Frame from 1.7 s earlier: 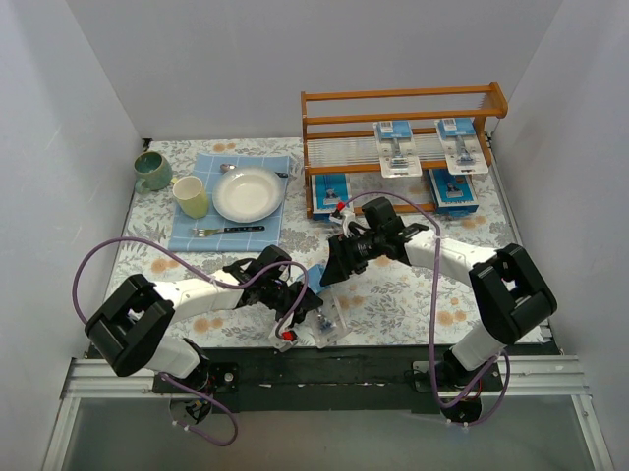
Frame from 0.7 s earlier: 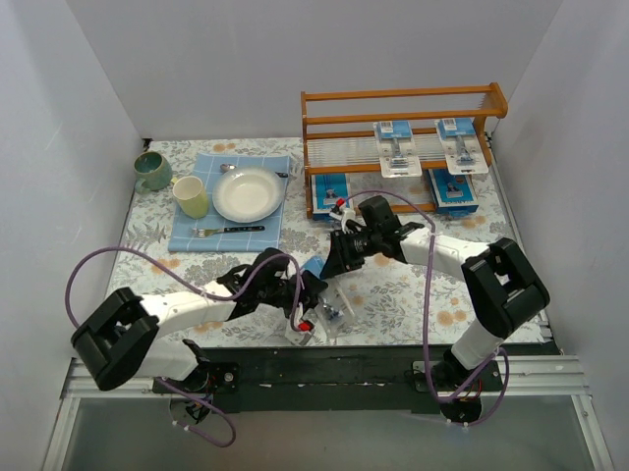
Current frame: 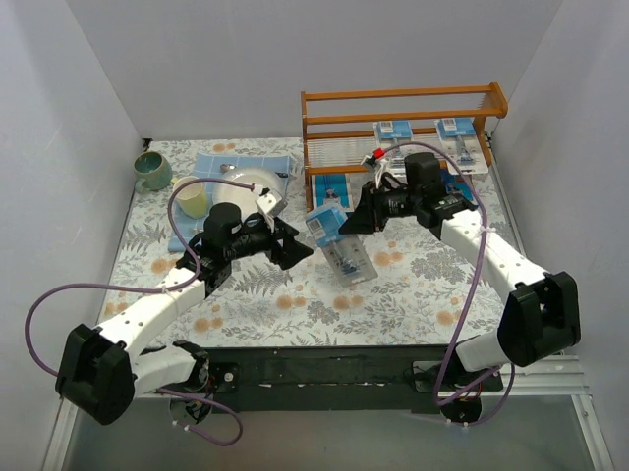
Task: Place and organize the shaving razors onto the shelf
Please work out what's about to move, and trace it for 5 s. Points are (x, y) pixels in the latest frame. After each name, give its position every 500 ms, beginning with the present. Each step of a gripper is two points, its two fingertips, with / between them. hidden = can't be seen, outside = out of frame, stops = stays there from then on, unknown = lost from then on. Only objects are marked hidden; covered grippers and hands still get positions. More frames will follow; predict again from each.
blue razor blister pack: (341, 244) (351, 223) (358, 210) (365, 207) (368, 204) (368, 208) (360, 203) (349, 195) (339, 182) (337, 166) (334, 157)
robot's left gripper: (300, 233)/(314, 251) (333, 245)/(338, 254) (353, 250)/(359, 254) (349, 254)/(356, 256) (364, 242)/(370, 242) (372, 252)/(373, 252) (345, 249)/(346, 249) (324, 229)/(324, 229) (318, 212)/(318, 212) (322, 185)/(322, 184) (322, 183)/(322, 181)
robot's right gripper: (339, 229)/(341, 227) (358, 196)/(361, 194) (357, 195)/(360, 193) (366, 187)/(368, 186) (367, 186)/(370, 185) (366, 190)/(369, 189) (369, 199)/(372, 198) (403, 193)/(413, 190) (415, 182)/(428, 176) (420, 189)/(435, 182) (421, 193)/(436, 187)

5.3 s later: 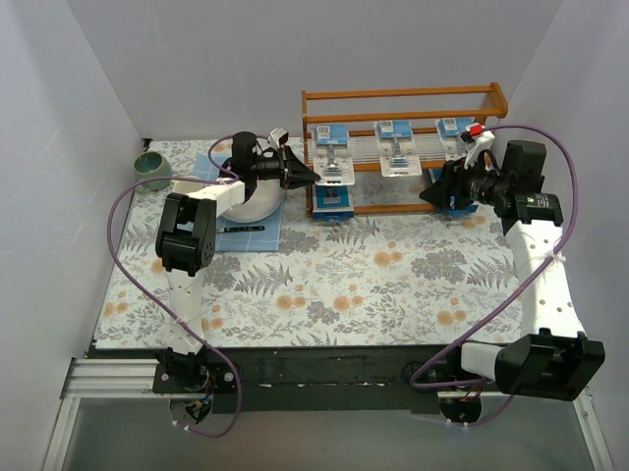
robot's left gripper: (320, 179)/(320, 178) (318, 181)/(319, 176) (316, 192)/(317, 184) (316, 188)/(317, 181) (319, 191)/(319, 188) (321, 181)/(322, 180) (319, 178)/(319, 177) (314, 180)/(316, 171) (308, 199)/(308, 198) (322, 191)/(323, 191) (324, 181)/(326, 181)
robot's right gripper: (420, 193)/(435, 187) (420, 193)/(434, 187) (420, 192)/(434, 186) (419, 193)/(434, 187) (419, 193)/(434, 187) (421, 194)/(435, 188) (422, 194)/(436, 188) (422, 194)/(437, 188) (438, 186)/(443, 185) (456, 175)/(456, 175) (453, 180)/(453, 180)

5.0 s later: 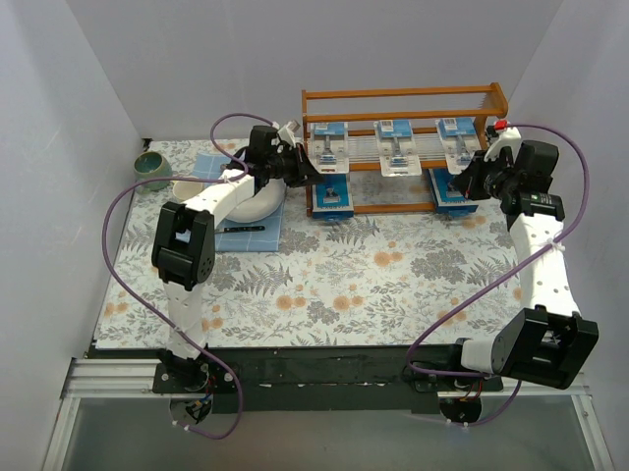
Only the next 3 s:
robot's left gripper: (324, 181)/(326, 181) (313, 213)/(317, 212) (281, 203)/(286, 204) (248, 189)/(254, 189) (242, 189)/(247, 189) (238, 189)/(244, 188) (240, 194)/(248, 193)
robot's right gripper: (453, 180)/(453, 180) (444, 187)/(461, 184) (411, 201)/(411, 201) (412, 186)/(412, 186) (405, 183)/(405, 183) (406, 177)/(406, 177) (412, 183)/(414, 182)

